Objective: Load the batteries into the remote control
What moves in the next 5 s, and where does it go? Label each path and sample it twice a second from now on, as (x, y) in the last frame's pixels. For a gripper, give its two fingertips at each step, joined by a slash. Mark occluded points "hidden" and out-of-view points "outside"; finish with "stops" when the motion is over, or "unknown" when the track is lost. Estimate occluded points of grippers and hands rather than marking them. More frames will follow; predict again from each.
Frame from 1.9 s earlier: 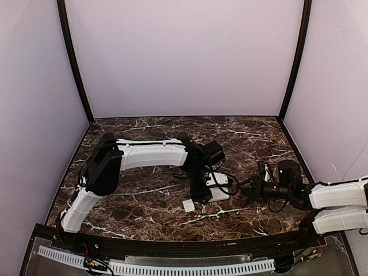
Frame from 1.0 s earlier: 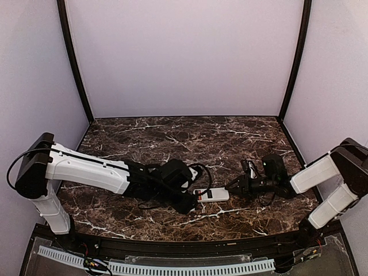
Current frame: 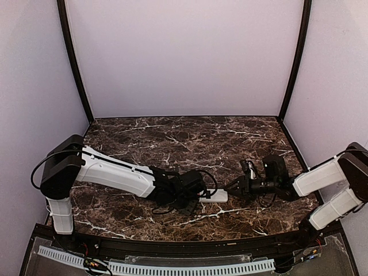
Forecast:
white battery cover: hidden hidden (186, 175) (201, 174) (203, 172) (204, 171) (204, 174) (202, 166) (199, 179) hidden hidden
left gripper: (190, 214)/(194, 206) (187, 214)/(190, 209) (185, 182)/(186, 179) (196, 179)/(198, 176) (195, 177)/(197, 174) (194, 176)/(197, 172) (195, 178)/(197, 174) (178, 171)/(176, 141) (187, 194)/(189, 165) (197, 192)/(199, 174) (195, 189)/(196, 177)
right gripper: (224, 187)/(224, 190) (226, 186)/(227, 189) (231, 170)/(231, 172) (222, 153)/(228, 162) (213, 157)/(219, 170) (207, 161)/(211, 176) (208, 171)/(208, 176) (204, 165)/(204, 168) (199, 176)/(200, 179) (198, 178)/(199, 181) (203, 175)/(203, 178)

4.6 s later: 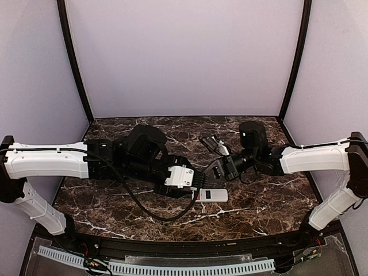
white battery cover: hidden hidden (189, 181) (193, 187) (197, 191) (199, 193) (198, 194) (198, 193) (198, 192) (198, 189) (198, 185)
left gripper: (199, 191)/(200, 175) (195, 189)/(196, 177) (190, 186)/(192, 179) (193, 193)/(195, 184) (196, 199)/(199, 189) (197, 201)/(201, 191) (197, 201)/(200, 190) (196, 200)/(200, 190) (196, 199)/(200, 189) (196, 196)/(200, 186) (196, 192)/(199, 182)
right gripper: (198, 178)/(199, 181) (204, 174)/(204, 178) (209, 171)/(209, 174) (212, 175)/(212, 178) (210, 181)/(210, 184) (207, 184)/(208, 187) (205, 186)/(205, 188) (203, 187)/(204, 189) (203, 188)/(204, 190) (202, 186)/(203, 189) (202, 183)/(202, 186)

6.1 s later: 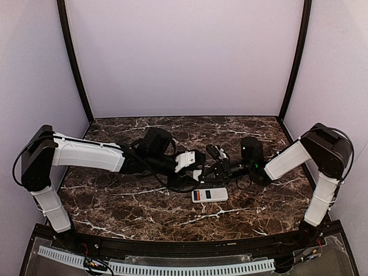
white battery cover: (197, 175) (198, 177) (199, 178) (199, 179) (197, 184) (195, 191) (194, 195) (196, 194) stops
left gripper: (196, 183)/(198, 172) (196, 185)/(198, 173) (196, 186)/(198, 174) (196, 186)/(198, 174) (195, 192)/(196, 180) (192, 199)/(194, 187) (191, 202)/(193, 191) (193, 201)/(195, 190) stops
right gripper: (200, 177)/(200, 180) (200, 179)/(200, 182) (200, 179)/(201, 182) (201, 179)/(202, 184) (204, 179)/(205, 184) (205, 182)/(205, 185) (202, 185)/(203, 187) (201, 186)/(201, 189) (200, 187)/(200, 189) stops

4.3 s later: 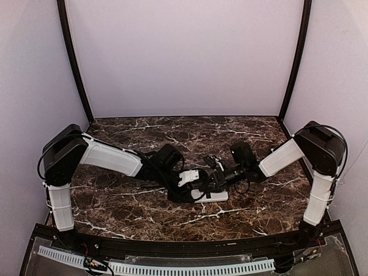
left gripper: (194, 201)/(195, 190) (193, 199)/(195, 187) (194, 200)/(195, 188) (194, 200)/(195, 189) (193, 202)/(195, 188) (187, 203)/(189, 188) (185, 198)/(187, 190) (189, 196)/(190, 193) (190, 197)/(191, 194) (190, 198)/(191, 196) (192, 201)/(194, 198)

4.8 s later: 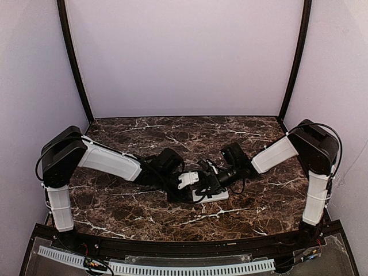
left gripper: (191, 200)/(193, 197) (194, 203)/(195, 200) (197, 206)/(198, 203) (199, 206)/(201, 203) (197, 204)/(198, 201) (196, 203)/(197, 200) stops

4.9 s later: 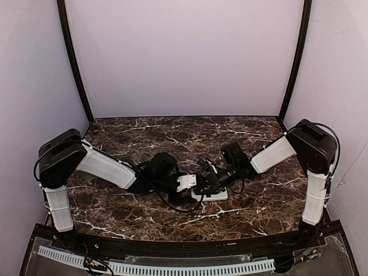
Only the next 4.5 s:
left gripper: (195, 201)/(196, 198) (196, 201)/(197, 198) (197, 201)/(198, 198) (197, 201)/(198, 198) (197, 191)/(198, 189) (194, 184)/(194, 181) (192, 184)/(193, 181) (194, 182)/(195, 180) (194, 184)/(195, 182) (194, 187)/(195, 185)
right gripper: (194, 191)/(195, 193) (195, 191)/(196, 194) (199, 188)/(200, 190) (207, 182)/(208, 184) (217, 181)/(219, 184) (224, 185)/(225, 188) (224, 190)/(225, 192) stops

